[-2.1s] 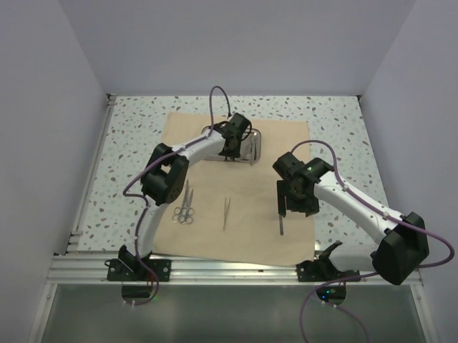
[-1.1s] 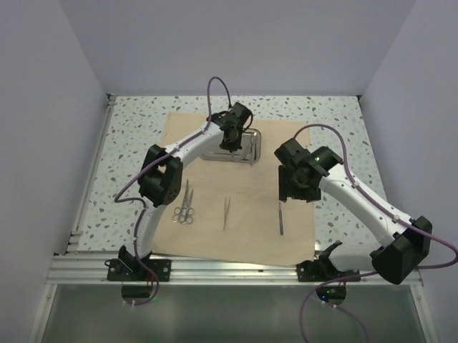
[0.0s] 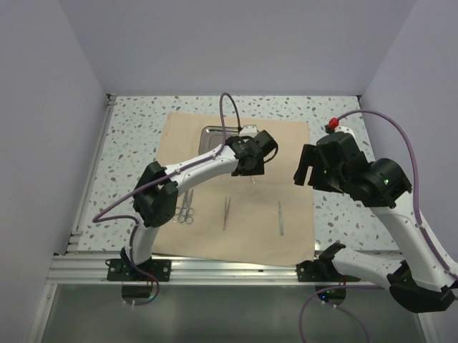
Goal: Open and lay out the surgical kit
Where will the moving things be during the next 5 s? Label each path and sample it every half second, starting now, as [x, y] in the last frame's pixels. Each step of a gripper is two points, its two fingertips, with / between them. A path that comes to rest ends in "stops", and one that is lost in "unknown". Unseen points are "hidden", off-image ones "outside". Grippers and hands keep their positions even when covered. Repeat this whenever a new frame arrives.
steel scalpel handle: [250, 171] [250, 171] [249, 171] [247, 175] [260, 194] [271, 212] stops
robot's left gripper: [240, 172]/[255, 171] [239, 162]/[252, 162] [245, 169]/[251, 169] [243, 174]/[244, 174] [267, 203]/[268, 204] [264, 206]/[283, 207] [243, 152]/[260, 152] [241, 145]/[251, 145] [247, 149]/[255, 150] [253, 155]/[259, 156] [251, 157]/[255, 157]
robot's right gripper: [296, 176]/[320, 180] [287, 172]/[311, 175] [286, 173]/[311, 174] [288, 173]/[313, 175] [295, 183]/[320, 184] [299, 187]/[324, 189] [297, 159]/[327, 163] [291, 156]/[321, 160] [291, 156]/[320, 159] [295, 156]/[325, 159] [298, 155]/[328, 157]

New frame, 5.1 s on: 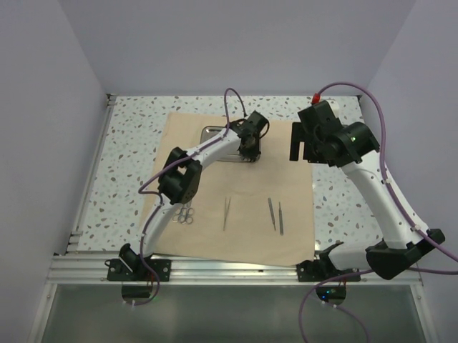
short steel tweezers: [251, 150] [250, 148] hidden hidden [222, 211] stops
long steel tweezers: hidden hidden hidden hidden [248, 147] [248, 147] [248, 147] [246, 146] [237, 169] [226, 214] [225, 220]
robot's left gripper: [252, 157]/[254, 157] [253, 154]/[253, 154] [243, 166]/[243, 166] [221, 213]/[230, 213] [210, 186]/[231, 184] [185, 171]/[206, 169] [174, 166]/[193, 164] [174, 166]/[193, 164] [178, 153]/[196, 150] [177, 141]/[196, 137] [187, 145]/[203, 142]
robot's right gripper: [298, 155]/[328, 156] [298, 157]/[328, 159] [294, 157]/[323, 159] [278, 146]/[305, 148] [242, 123]/[261, 126] [242, 149]/[254, 150] [246, 154]/[250, 155] [250, 156]/[250, 156] [235, 172]/[235, 172] [221, 210]/[227, 211] [220, 185]/[241, 187]

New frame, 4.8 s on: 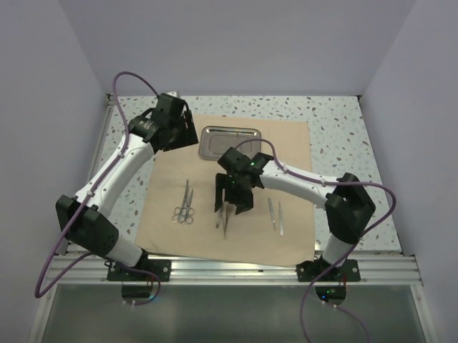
steel scalpel handle: [240, 147] [240, 147] hidden hidden hidden hidden hidden hidden [279, 219] [273, 219] [273, 219]
robot's left gripper: [178, 145]/[196, 141] [222, 138]/[237, 136] [232, 151]/[244, 150] [240, 157]/[251, 157] [240, 155]/[247, 155] [239, 157]/[241, 157] [238, 158]/[239, 158] [245, 154]/[247, 154] [277, 223]/[279, 223] [266, 221]/[292, 221] [169, 151]/[199, 146]
robot's right gripper: [216, 209]/[236, 212] [272, 149]/[295, 155] [286, 157]/[312, 161] [286, 159]/[311, 163] [294, 161]/[319, 164] [298, 166]/[323, 169] [299, 169]/[324, 173] [306, 159]/[332, 164] [323, 151]/[354, 161] [333, 160]/[364, 171] [328, 166]/[360, 170]

